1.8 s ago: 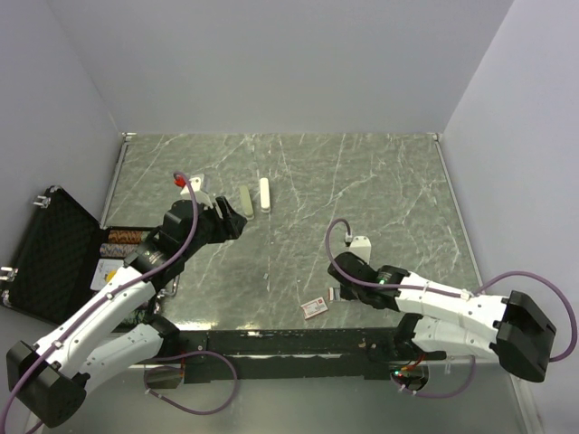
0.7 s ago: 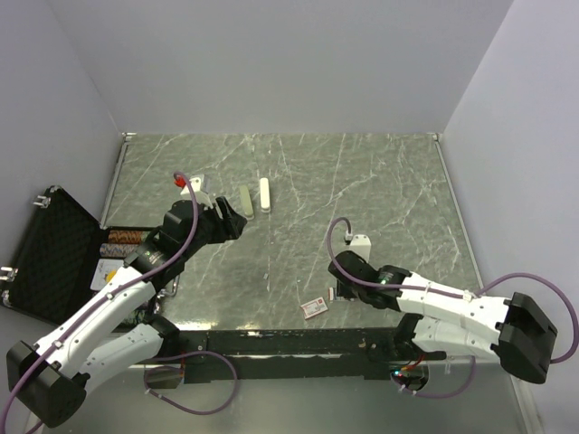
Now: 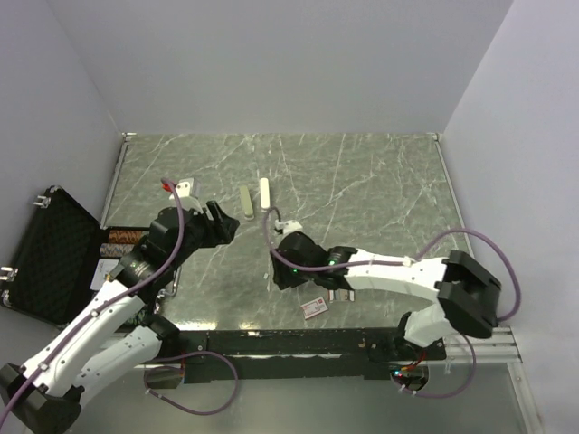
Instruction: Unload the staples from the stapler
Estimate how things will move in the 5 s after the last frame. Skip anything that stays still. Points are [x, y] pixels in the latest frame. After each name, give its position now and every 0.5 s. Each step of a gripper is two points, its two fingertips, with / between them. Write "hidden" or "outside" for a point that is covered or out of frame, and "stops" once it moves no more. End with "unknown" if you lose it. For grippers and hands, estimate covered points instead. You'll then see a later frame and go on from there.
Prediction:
robot's right gripper: [275, 279]/[286, 274] [256, 276]/[270, 268] [257, 276]/[276, 272] [254, 279]/[272, 278] [260, 277]/[273, 277] [262, 275]/[272, 275] [268, 274]/[271, 274] [309, 272]/[312, 272] [349, 291]/[352, 291] [342, 293]/[345, 293] [342, 293]/[345, 293]

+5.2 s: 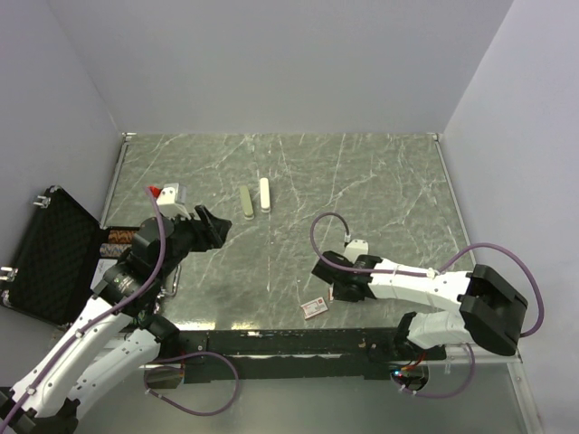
robot's left gripper: [208, 223]/[230, 222] [209, 223]/[230, 222] [209, 223]/[231, 222] [210, 224]/[232, 223] [223, 232]/[245, 232] [250, 265]/[268, 267] [264, 301]/[281, 304] [274, 303]/[290, 306] [279, 305]/[293, 308] [283, 305]/[297, 309] [286, 306]/[300, 310]
robot's right gripper: [343, 293]/[346, 293] [339, 292]/[347, 293] [342, 287]/[350, 288] [352, 293]/[360, 295] [352, 293]/[360, 295] [351, 291]/[358, 293] [353, 291]/[360, 293] [354, 294]/[361, 296] [352, 295]/[358, 296] stops

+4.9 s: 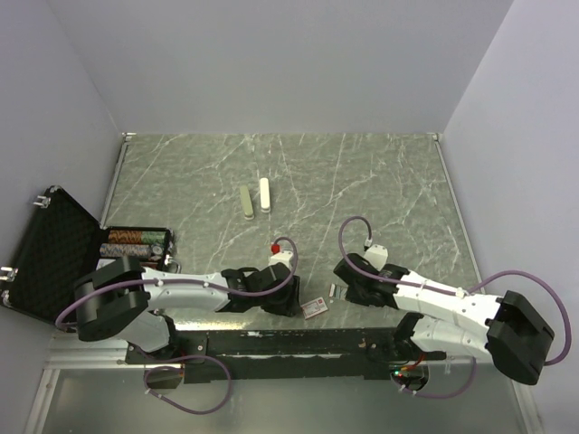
small inner tray of staples: [341, 292] [341, 295] [340, 299] [340, 301] [338, 301] [337, 304] [336, 308] [331, 311] hidden hidden [327, 316]
robot's left gripper: [284, 306]/[299, 310] [291, 310]/[305, 314] [291, 316]/[302, 319] [297, 316]/[304, 318] [293, 315]/[297, 316] [299, 312]/[302, 313] [298, 310]/[301, 311] [294, 307]/[297, 307] [294, 309]/[295, 309] [299, 320]/[299, 320] [295, 317]/[296, 318]
robot's right gripper: [354, 295]/[354, 295] [356, 302]/[356, 302] [354, 302]/[354, 302] [353, 302]/[353, 302] [351, 301]/[351, 301] [349, 303]/[349, 303] [350, 309]/[350, 309] [350, 314]/[350, 314] [349, 314]/[349, 314] [346, 313]/[346, 313] [344, 313]/[344, 313]

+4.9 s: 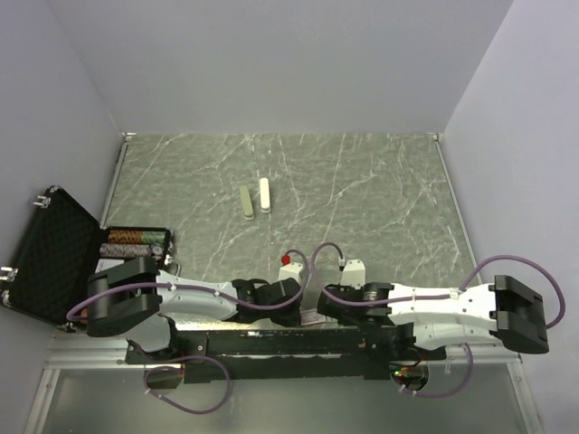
white and red staple box sleeve: [312, 316] [309, 318] [306, 315] [299, 297] [293, 282] [294, 280] [296, 280] stops
robot's left gripper: [297, 318]/[298, 318] [293, 316]/[294, 316] [292, 314]/[293, 314] [283, 293]/[284, 293] [280, 275]/[281, 276] [281, 274]/[282, 274] [284, 273]/[284, 273] [282, 273]/[283, 273] [281, 273]/[282, 273] [285, 274]/[286, 274] [271, 271]/[283, 273]
robot's right gripper: [345, 313]/[345, 313] [339, 316]/[339, 316] [330, 316]/[330, 316] [319, 301]/[319, 301] [310, 283]/[310, 283] [308, 281]/[308, 281] [312, 276]/[315, 276] [317, 284]/[317, 284] [314, 285]/[314, 285] [310, 283]/[310, 283] [315, 271]/[332, 272]

